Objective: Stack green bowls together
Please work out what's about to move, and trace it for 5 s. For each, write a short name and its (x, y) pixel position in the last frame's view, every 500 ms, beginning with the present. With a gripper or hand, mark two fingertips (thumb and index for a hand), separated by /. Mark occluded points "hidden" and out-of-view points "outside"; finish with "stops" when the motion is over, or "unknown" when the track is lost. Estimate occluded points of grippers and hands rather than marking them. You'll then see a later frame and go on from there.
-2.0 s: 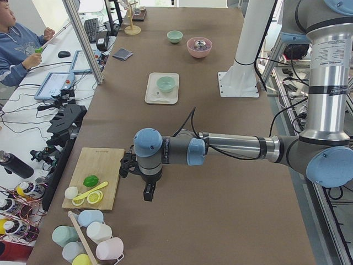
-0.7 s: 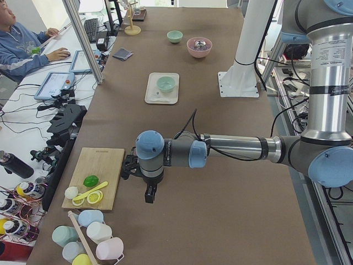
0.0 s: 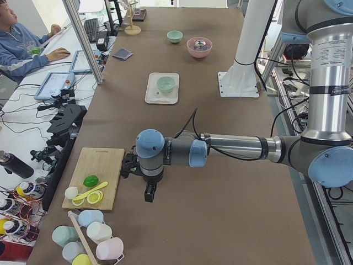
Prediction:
green bowl: (175, 36) (175, 36) (175, 36) (175, 36) (175, 36) (175, 36) (175, 36) (175, 36) (175, 36) (173, 38) (166, 44)
hand on the right: (57, 30)/(61, 28) (57, 30)/(61, 28) (57, 30)/(61, 29) (65, 26)/(70, 25) (76, 21)/(82, 20) (79, 20)/(86, 19) (80, 21)/(87, 21) stops
robot's left gripper: (151, 198)/(157, 178) (151, 198)/(156, 177) (148, 196)/(154, 175) (147, 192)/(153, 172) (144, 179)/(149, 160) (145, 170)/(149, 153) (143, 167)/(147, 150) stops
robot's right gripper: (170, 9)/(170, 4) (170, 9)/(170, 4) (170, 10)/(169, 5) (170, 15)/(168, 11) (168, 21)/(167, 17) (167, 29)/(165, 24) (166, 34)/(164, 29) (168, 37)/(166, 32) (169, 38)/(168, 35) (169, 37)/(169, 37) (162, 40)/(162, 40)

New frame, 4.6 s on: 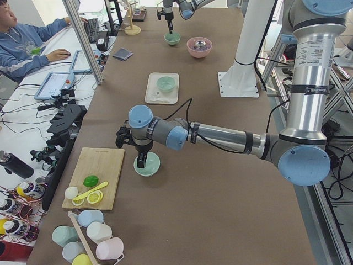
green bowl: (173, 38) (165, 45) (159, 52) (160, 62) (161, 70) (162, 74) (164, 77) (165, 79) (166, 81) stops
robot's left gripper: (143, 166)/(147, 149) (141, 166)/(146, 149) (140, 170)/(144, 154) (136, 175)/(140, 159) (134, 176)/(138, 160) (133, 175)/(138, 159) (133, 175)/(137, 159) (134, 176)/(138, 160) (134, 176)/(138, 160) (134, 179)/(138, 163) (137, 181)/(141, 166)
robot's right gripper: (168, 37)/(168, 37) (161, 41)/(161, 41) (158, 51)/(158, 51) (159, 61)/(160, 60) (163, 68)/(163, 68) (163, 72)/(163, 72) (165, 75)/(165, 74) (166, 76)/(166, 76) (167, 77)/(167, 76) (164, 69)/(167, 66) (159, 59)/(162, 56)

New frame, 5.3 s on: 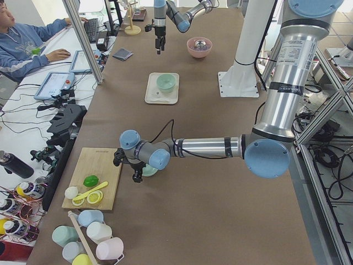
green bowl: (147, 165) (146, 157) (145, 149) (153, 114) (159, 88) (164, 82) stops
robot's left gripper: (140, 181)/(144, 167) (143, 177)/(144, 171) (142, 159)/(142, 158) (146, 119)/(146, 118) (158, 95)/(158, 95) (164, 87)/(165, 87) (165, 85)/(165, 84) (165, 85)/(165, 84) (162, 89)/(164, 79) (155, 96)/(157, 84) (143, 115)/(149, 103)
robot's right gripper: (158, 57)/(161, 54) (155, 53)/(158, 50) (154, 46)/(157, 43) (155, 35)/(156, 32) (158, 31)/(159, 27) (159, 29)/(160, 26) (160, 29)/(160, 25) (160, 29)/(160, 25) (159, 29)/(160, 25) (159, 24)/(160, 21) (160, 19)/(160, 16)

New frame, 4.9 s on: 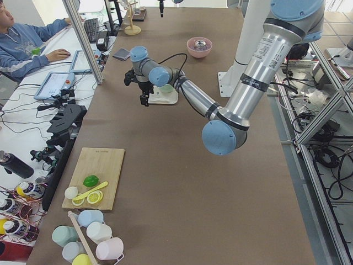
robot's left gripper: (147, 107)/(152, 95) (135, 141)/(144, 128) (136, 187)/(146, 169) (152, 218)/(159, 196) (157, 221)/(162, 198) (169, 225)/(173, 202) (173, 222)/(177, 199) (173, 221)/(177, 198) (174, 218)/(176, 195) (175, 215)/(177, 192) (174, 214)/(175, 191)
robot's right gripper: (160, 21)/(160, 17) (161, 17)/(160, 13) (162, 15)/(161, 11) (164, 14)/(163, 10) stops

